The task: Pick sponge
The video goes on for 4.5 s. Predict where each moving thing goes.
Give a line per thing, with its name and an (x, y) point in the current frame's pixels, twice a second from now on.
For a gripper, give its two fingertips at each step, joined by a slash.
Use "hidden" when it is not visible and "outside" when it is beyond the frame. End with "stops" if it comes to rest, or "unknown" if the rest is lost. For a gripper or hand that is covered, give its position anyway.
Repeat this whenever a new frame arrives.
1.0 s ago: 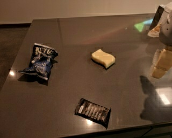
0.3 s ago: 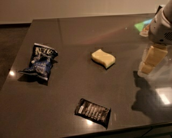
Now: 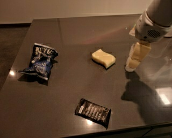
yellow sponge: (103, 59) (103, 59) (103, 59) (103, 59) (103, 59) (104, 59) (104, 58) (104, 52) (103, 46) (103, 41)
robot gripper: (129, 70)/(130, 33) (115, 68)/(118, 36) (107, 68)/(112, 42) (104, 70)/(109, 46) (102, 73)/(107, 49) (103, 70)/(107, 51) (104, 66)/(106, 54) (105, 59)/(106, 48) (106, 53)/(107, 41) (106, 49)/(107, 37)

